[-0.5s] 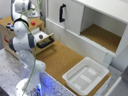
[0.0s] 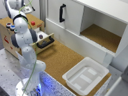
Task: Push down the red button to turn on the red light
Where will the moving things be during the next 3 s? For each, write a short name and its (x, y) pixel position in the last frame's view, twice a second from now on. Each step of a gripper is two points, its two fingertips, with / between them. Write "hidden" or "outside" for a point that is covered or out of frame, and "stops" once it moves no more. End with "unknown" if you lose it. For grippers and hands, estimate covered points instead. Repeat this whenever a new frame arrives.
gripper: (21, 17)/(14, 19) (16, 17)/(9, 19) (14, 17)/(9, 19) (10, 19)/(9, 19) (8, 19)/(8, 19) (8, 20)/(8, 20) (8, 20)/(8, 20)

